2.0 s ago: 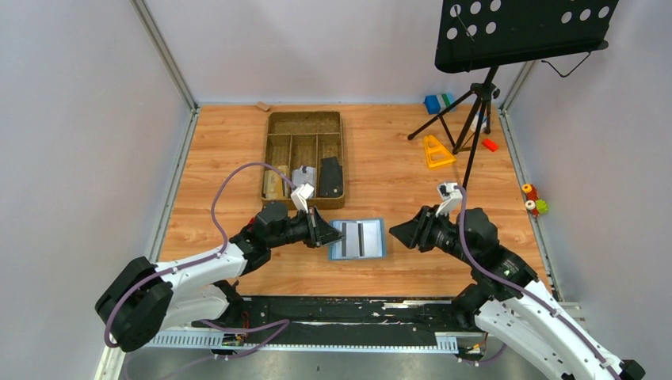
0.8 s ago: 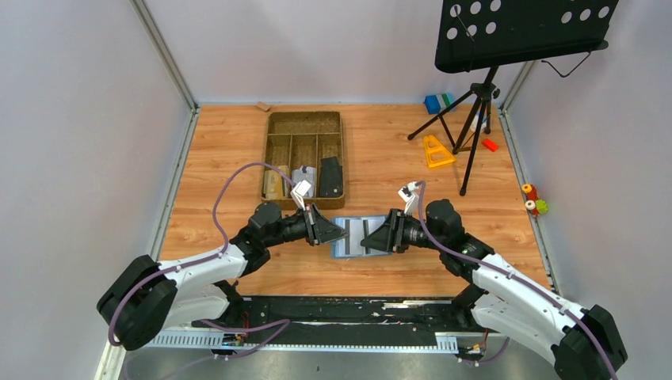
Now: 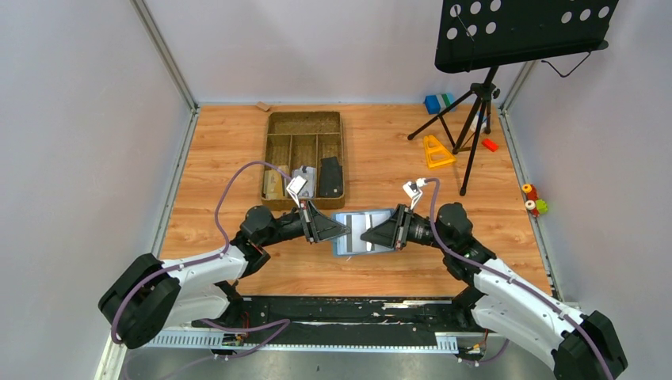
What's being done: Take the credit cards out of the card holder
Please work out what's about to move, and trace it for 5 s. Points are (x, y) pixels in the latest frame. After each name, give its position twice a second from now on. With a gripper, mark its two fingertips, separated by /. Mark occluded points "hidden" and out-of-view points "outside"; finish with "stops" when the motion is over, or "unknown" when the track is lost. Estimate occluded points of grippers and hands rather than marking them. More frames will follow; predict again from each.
blue card holder: (363, 233) (360, 230) (340, 240) (322, 248) (318, 250) (320, 248) (325, 244) (336, 236) (343, 230) (347, 227) (348, 227)
grey card with black stripe: (357, 233) (360, 230) (361, 213) (327, 182) (312, 181) (306, 182) stops
grey card with black stripe: (376, 232) (374, 229) (351, 240) (333, 247) (328, 249) (330, 247) (335, 243) (347, 234) (354, 228) (360, 226) (361, 226)
robot's left gripper: (350, 229)/(350, 229) (345, 224)/(345, 224) (327, 235)/(327, 235) (311, 244)/(311, 244) (306, 248)/(306, 248) (305, 246)/(305, 246) (310, 241)/(310, 241) (323, 231)/(323, 231) (328, 227)/(328, 227) (333, 223)/(333, 223) (334, 224)/(334, 224)
robot's right gripper: (361, 236)/(362, 236) (366, 233)/(367, 233) (367, 215)/(368, 215) (331, 182)/(332, 183) (304, 176)/(305, 176) (301, 175)/(310, 176) (324, 190)/(344, 185) (354, 223)/(375, 213) (363, 239)/(381, 230) (371, 234)/(380, 232) (370, 231)/(370, 231)

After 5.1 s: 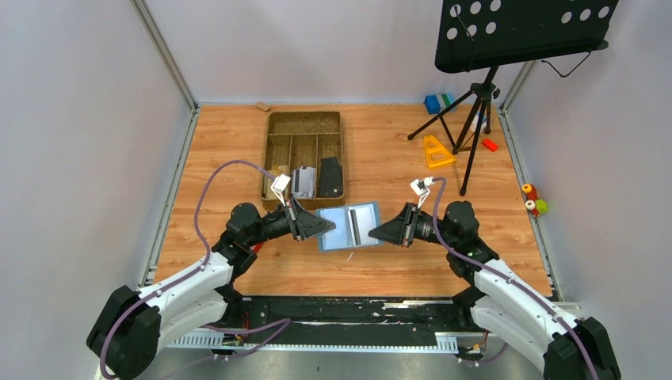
blue card holder: (349, 227) (356, 228) (360, 229) (357, 227) (353, 228) (352, 228) (351, 227) (357, 228) (358, 229) (364, 227) (376, 223)
grey card with black stripe: (361, 226) (366, 228) (370, 229) (367, 226) (363, 228) (362, 228) (360, 226) (359, 228) (357, 229) (354, 230) (342, 226)
robot's left gripper: (334, 224)/(334, 224) (305, 216)/(319, 216) (332, 229)/(343, 235) (346, 232)/(353, 235) (346, 233)/(350, 234) (353, 234)/(354, 234) (356, 232)/(356, 232) (356, 232)/(356, 232) (353, 234)/(353, 234) (353, 235)/(353, 235) (341, 233)/(341, 233)
robot's right gripper: (370, 231)/(370, 231) (376, 234)/(377, 234) (377, 235)/(378, 235) (374, 232)/(375, 232) (371, 234)/(372, 234) (369, 233)/(370, 233) (369, 232)/(369, 232) (371, 232)/(372, 232) (373, 230)/(373, 230) (371, 233)/(371, 233) (385, 229)/(386, 229)

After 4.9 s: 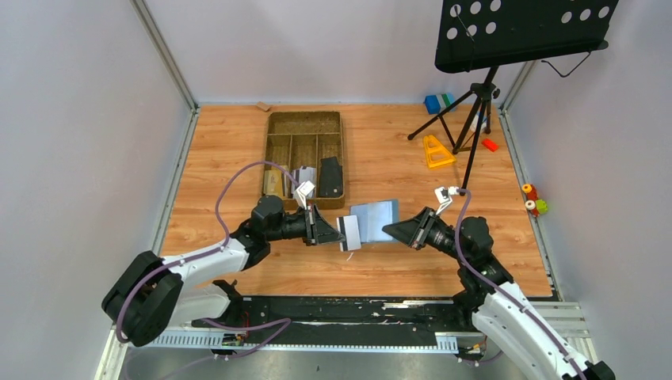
blue card holder: (375, 223) (379, 223) (382, 224) (383, 225) (383, 232) (378, 240) (368, 245) stops
grey card with black stripe: (349, 233) (323, 205) (302, 183) stops
robot's left gripper: (345, 237)/(345, 237) (318, 203)/(318, 203) (303, 184)/(303, 184) (302, 186)/(302, 186) (291, 179)/(303, 179) (322, 221)/(331, 223) (343, 238)/(345, 238) (351, 243)/(351, 243) (352, 244)/(352, 244) (346, 240)/(346, 240) (327, 231)/(327, 231)
robot's right gripper: (383, 228)/(384, 228) (387, 234)/(388, 234) (390, 228)/(391, 228) (390, 230)/(391, 230) (392, 236)/(393, 237) (391, 242)/(394, 242) (380, 241)/(386, 240) (369, 244)/(373, 244) (361, 246)/(366, 245) (356, 242)/(369, 239) (379, 235)/(381, 235)

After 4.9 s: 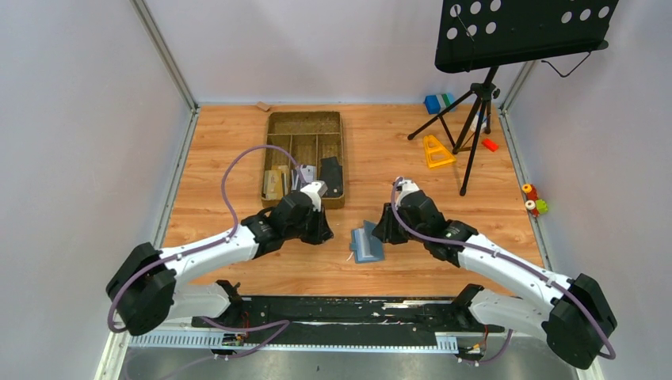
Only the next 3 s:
robot's left gripper: (332, 235)/(332, 235) (307, 222)/(307, 222) (275, 213)/(299, 215) (248, 201)/(278, 205) (224, 202)/(253, 202) (222, 192)/(250, 190) (223, 190)/(251, 188)
robot's right gripper: (374, 232)/(379, 232) (371, 243)/(372, 242) (381, 219)/(386, 218) (415, 182)/(449, 185) (446, 189)/(480, 194) (439, 192)/(471, 193) (441, 187)/(472, 189)

